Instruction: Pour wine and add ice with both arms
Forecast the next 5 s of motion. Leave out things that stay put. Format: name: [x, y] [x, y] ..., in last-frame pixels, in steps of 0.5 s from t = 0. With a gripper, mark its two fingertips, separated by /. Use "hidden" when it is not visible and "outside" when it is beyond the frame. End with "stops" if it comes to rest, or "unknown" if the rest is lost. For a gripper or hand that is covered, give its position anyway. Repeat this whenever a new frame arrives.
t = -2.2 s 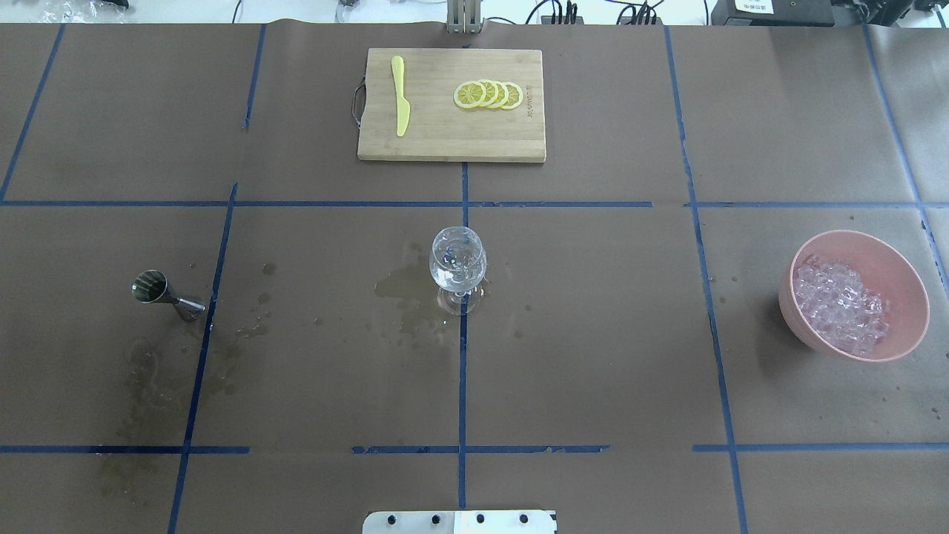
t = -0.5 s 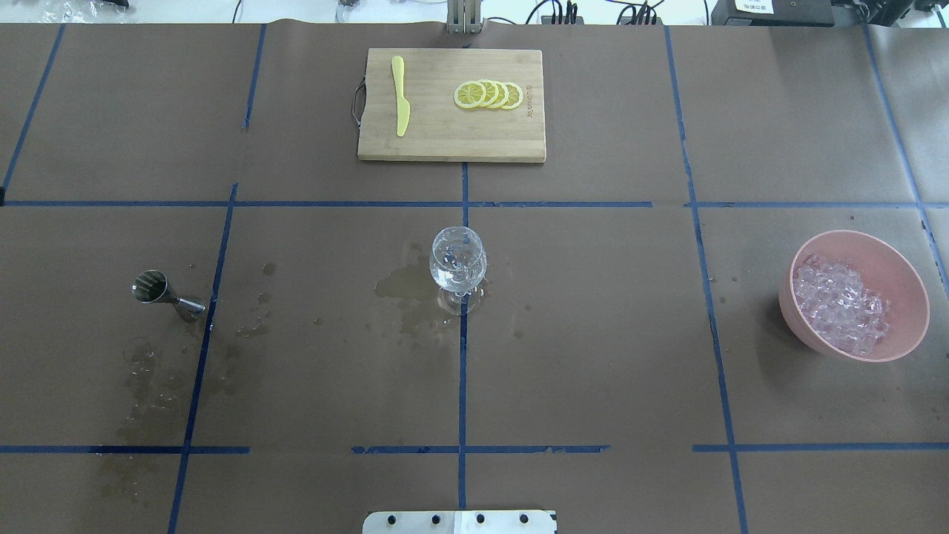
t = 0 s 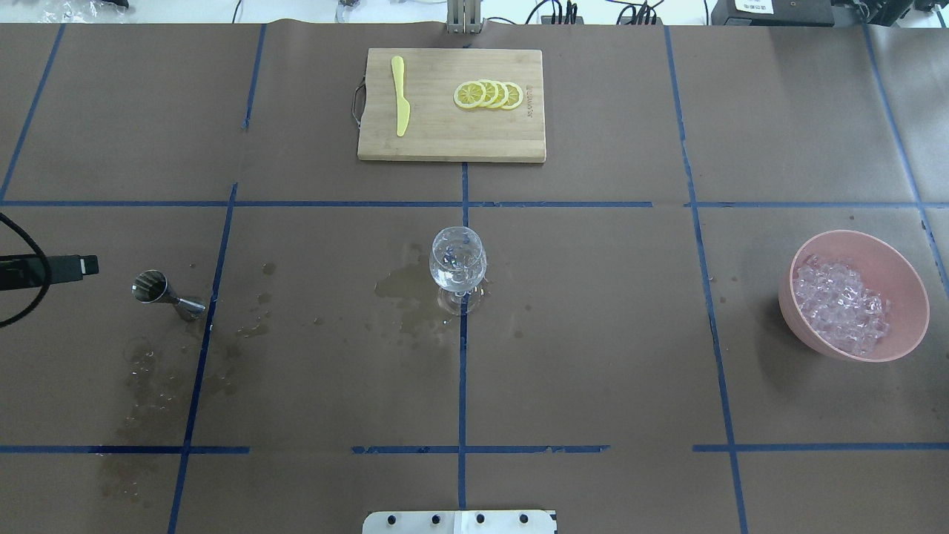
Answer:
robot's left gripper: [21, 258]/[83, 258] [81, 305]/[143, 298] [93, 327]/[154, 317] [106, 320]/[165, 312] [125, 314]/[185, 309] [131, 308]/[192, 304] [137, 307]/[194, 304] [157, 307]/[209, 304] [154, 306]/[205, 302] [157, 301]/[203, 297] [156, 297]/[198, 293]

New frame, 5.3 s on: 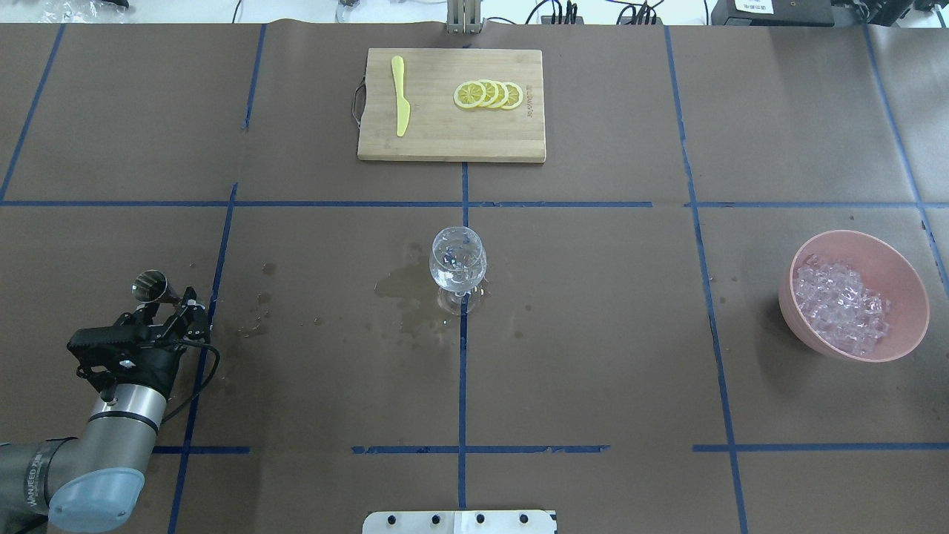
steel jigger: [166, 294] [163, 286] [160, 277] [157, 261] [157, 222] [163, 196] [205, 176] [275, 169] [353, 171] [368, 193] [390, 203]
robot's left gripper: [159, 295]/[194, 292] [165, 292]/[183, 290] [164, 285]/[178, 284] [167, 265]/[181, 263] [170, 229]/[184, 227] [164, 190]/[180, 191] [208, 173]/[224, 175] [291, 164]/[307, 167] [348, 170]/[364, 175] [366, 192]/[381, 199] [383, 199]/[397, 207]
robot's right gripper: outside outside outside outside outside outside outside outside [947, 151]/outside [923, 165]/outside [905, 209]/outside

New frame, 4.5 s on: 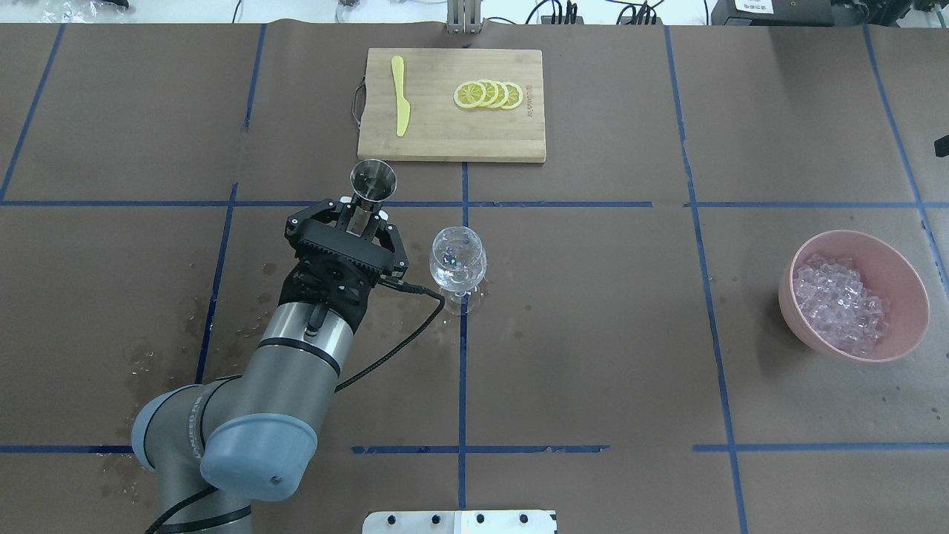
steel jigger: [368, 193] [390, 203] [412, 213] [421, 228] [417, 226] [413, 215] [403, 200] [395, 189] [393, 192] [360, 197] [327, 202]
robot's left gripper: [366, 192]/[381, 199] [383, 199]/[397, 207] [392, 208]/[405, 217] [404, 219]/[414, 230] [409, 214]/[415, 226] [407, 203]/[411, 216] [399, 185]/[401, 197] [391, 171]/[390, 183] [393, 173]/[390, 185] [391, 170]/[393, 183] [369, 174]/[375, 186]
robot's right gripper: [923, 165]/outside [905, 209]/outside [904, 238]/outside [903, 243]/outside [900, 244]/outside [898, 244]/outside [893, 244]/outside stops

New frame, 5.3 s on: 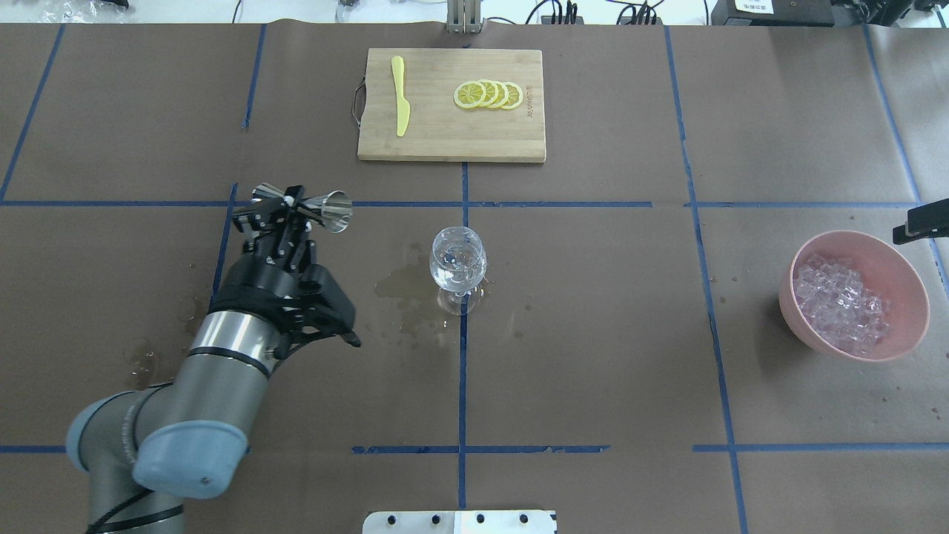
steel jigger: [305, 205] [202, 225] [127, 237] [127, 245] [126, 249] [121, 247] [116, 245] stops
robot's left gripper: [316, 186]/[323, 198] [173, 213]/[184, 223] [113, 222]/[128, 231] [128, 235]/[144, 241] [142, 246]/[156, 249] [135, 240]/[148, 242] stops
robot's right gripper: [888, 241]/[948, 253] [888, 241]/[948, 252] [888, 240]/[948, 252] [888, 241]/[948, 252] [887, 243]/[948, 254] [868, 261]/[929, 268] [839, 290]/[899, 293] [826, 307]/[882, 298] [822, 312]/[869, 295] stops

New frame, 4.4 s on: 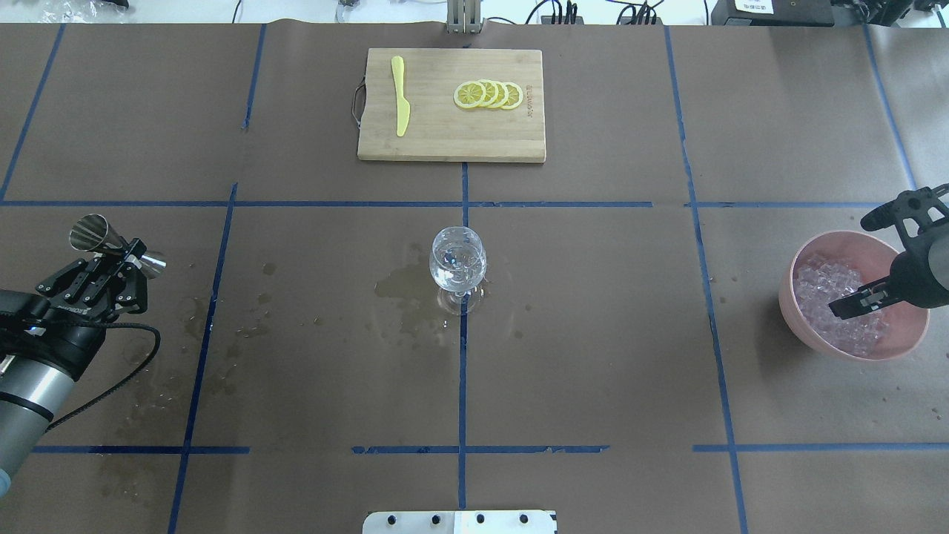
steel jigger: [113, 246] [113, 247] [113, 248] [114, 249] [113, 254] [112, 260] [119, 265] [131, 269] [144, 273] [157, 276] [162, 281]
clear ice cube: [845, 306] [845, 306] [845, 306] [846, 302] [856, 283] [869, 259] [878, 240] [874, 228] [866, 215] [856, 202] [805, 194]
robot's left gripper: [128, 241]/[142, 243] [128, 243]/[142, 244] [128, 244]/[142, 245] [128, 244]/[142, 245] [131, 246]/[144, 248] [130, 256]/[142, 257] [129, 259]/[142, 259] [138, 264]/[151, 264] [157, 270]/[170, 270] [168, 272]/[181, 273] [166, 272]/[185, 273]
robot's right gripper: [826, 310]/[864, 293] [829, 308]/[861, 293] [830, 310]/[859, 296] [837, 308]/[850, 302] [848, 289]/[861, 283] [862, 264]/[875, 260] [868, 251]/[881, 248] [866, 239]/[879, 237] [854, 222]/[867, 221] [843, 209]/[856, 209] [812, 195]/[825, 196]

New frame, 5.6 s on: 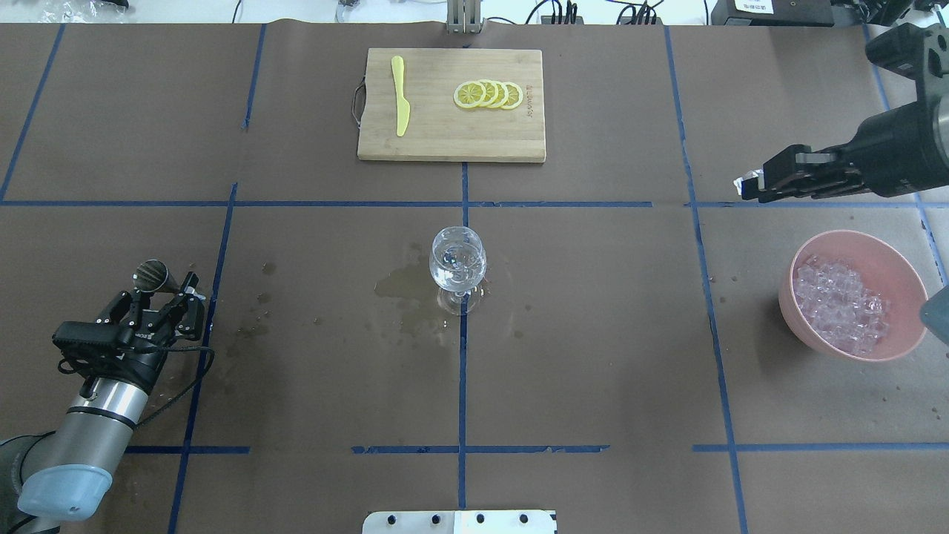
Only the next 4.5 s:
clear ice cube: [744, 184] [667, 195] [613, 202] [577, 219] [504, 222] [462, 223] [451, 237] [454, 255] stops
robot's left gripper: [165, 273]/[193, 275] [153, 284]/[208, 293] [127, 303]/[181, 315] [129, 331]/[181, 347] [123, 362]/[178, 379] [118, 377]/[177, 392] [105, 374]/[168, 389] [98, 369]/[163, 383] [86, 353]/[152, 366] [40, 279]/[112, 300]
robot's right gripper: [725, 197]/[738, 199] [654, 208]/[668, 211] [607, 210]/[622, 214] [565, 232]/[581, 234] [496, 242]/[513, 245] [463, 242]/[480, 245] [456, 256]/[473, 258] [436, 245]/[470, 253] [439, 231]/[505, 246] [527, 218]/[593, 225]

